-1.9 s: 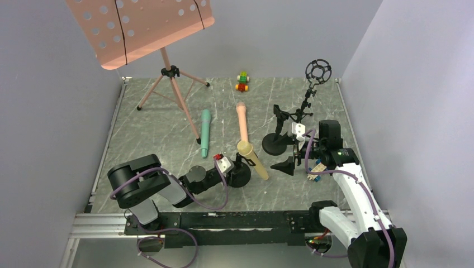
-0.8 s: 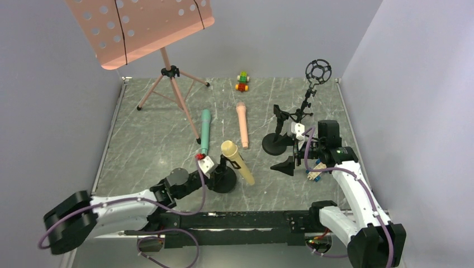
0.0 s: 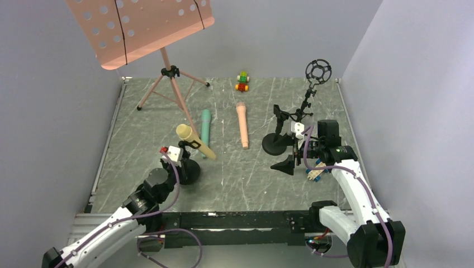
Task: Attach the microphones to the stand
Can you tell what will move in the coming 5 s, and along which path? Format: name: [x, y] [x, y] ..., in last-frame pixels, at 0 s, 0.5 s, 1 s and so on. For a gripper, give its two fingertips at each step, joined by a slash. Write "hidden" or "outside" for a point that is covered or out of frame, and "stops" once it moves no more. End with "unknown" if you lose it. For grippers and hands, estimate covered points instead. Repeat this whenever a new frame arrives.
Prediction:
yellow microphone: [194, 141] [167, 123] [158, 114] stops
black round-base microphone stand: [187, 165] [168, 151] [160, 142] [158, 138] [162, 137] [165, 138] stops
robot's left gripper: [185, 156]/[187, 156] [163, 144]/[165, 143] [150, 130]/[152, 129] [153, 129]/[156, 129] [150, 126]/[158, 126] [148, 128]/[164, 127] [147, 135]/[167, 131] [151, 144]/[169, 138] [163, 144]/[181, 146] [168, 146]/[185, 150] [173, 145]/[188, 151]
robot's right gripper: [271, 166]/[273, 145] [271, 166]/[273, 145] [271, 167]/[273, 145] [271, 167]/[273, 146] [271, 168]/[273, 146] [271, 169]/[273, 146] [271, 169]/[273, 146] [272, 167]/[275, 146] [276, 163]/[281, 142] [284, 144]/[294, 125] [284, 143]/[297, 126]

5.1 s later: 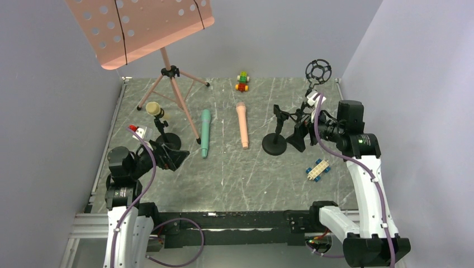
black round-base microphone stand: [276, 136] [276, 136] [276, 136] [276, 136] [275, 141] [268, 151] [256, 159] stops
robot's left gripper: [174, 145]/[188, 151] [175, 145]/[189, 152] [175, 146]/[189, 152] [175, 146]/[189, 152] [175, 146]/[189, 152] [175, 146]/[189, 152] [176, 146]/[190, 153] [176, 146]/[190, 153] [177, 146]/[191, 153] [176, 149]/[190, 152] [186, 146]/[204, 152]
robot's right gripper: [286, 139]/[301, 124] [278, 142]/[295, 132] [269, 135]/[284, 124] [273, 125]/[280, 120] [274, 126]/[278, 123] [264, 144]/[266, 140] [249, 151]/[249, 146] [252, 164]/[251, 148] [271, 159]/[272, 138] [286, 142]/[295, 124] [287, 147]/[296, 127]

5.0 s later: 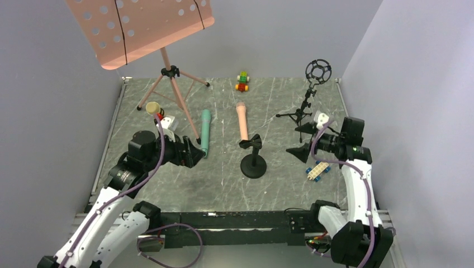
robot's left gripper: [187, 146]/[204, 152] [194, 146]/[211, 150] [203, 115]/[222, 118] [194, 130]/[213, 138] [189, 150]/[206, 160] [185, 150]/[201, 163] [185, 151]/[201, 164] [185, 152]/[201, 164] [187, 148]/[204, 157] [200, 121]/[219, 125] [201, 115]/[219, 118]
robot's right gripper: [286, 149]/[295, 129] [279, 165]/[281, 144] [279, 163]/[282, 143] [279, 164]/[282, 144] [271, 159]/[270, 137] [259, 152]/[258, 130] [255, 156]/[252, 135] [255, 154]/[252, 137] [257, 157]/[255, 136] [265, 152]/[266, 131] [266, 152]/[268, 131]

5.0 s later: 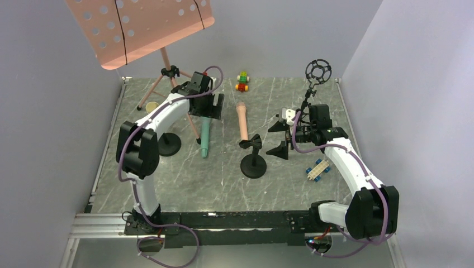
green microphone: [205, 133] [205, 133] [204, 132] [204, 132] [204, 132] [204, 132] [205, 132] [206, 131] [205, 130] [200, 132] [194, 139]
robot's left gripper: [201, 115]/[220, 118] [201, 123]/[219, 125] [199, 123]/[216, 125] [195, 119]/[212, 120] [198, 122]/[211, 123] [200, 123]/[212, 124] [203, 123]/[210, 124] [210, 114]/[218, 115] [209, 112]/[217, 113] [200, 116]/[209, 118] [194, 125]/[202, 128]

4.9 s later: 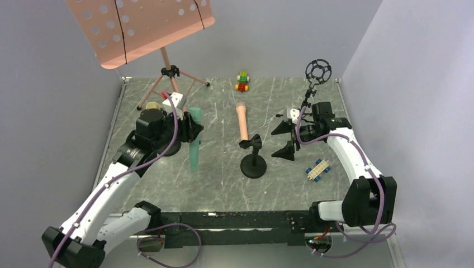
green microphone: [195, 138] [192, 145] [191, 150] [190, 153] [193, 152] [207, 137] [224, 123] stops
robot's left gripper: [194, 123]/[202, 126] [192, 132]/[200, 136] [190, 139]/[197, 143] [190, 140]/[198, 144] [193, 139]/[200, 143] [210, 117]/[216, 121] [229, 109]/[235, 116] [229, 108]/[235, 115] [226, 110]/[232, 118] [229, 111]/[234, 119] [233, 111]/[239, 118]
robot's right gripper: [271, 155]/[271, 134] [268, 157]/[267, 136] [258, 153]/[257, 131] [255, 153]/[254, 133] [254, 146]/[253, 137] [254, 147]/[253, 138] [254, 147]/[253, 138] [254, 152]/[253, 137] stops

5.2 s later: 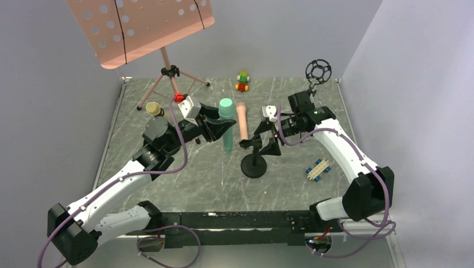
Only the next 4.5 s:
green microphone: [227, 122] [220, 126] [222, 128] [227, 125] [229, 120] [225, 121] [228, 122] [236, 122] [237, 126] [239, 130]
robot's left gripper: [230, 111]/[235, 120] [223, 116]/[228, 125] [223, 117]/[229, 126] [232, 112]/[237, 120] [233, 109]/[238, 117] [227, 112]/[232, 120] [229, 112]/[234, 121] [241, 111]/[246, 119] [242, 116]/[246, 125] [242, 121]/[246, 130]

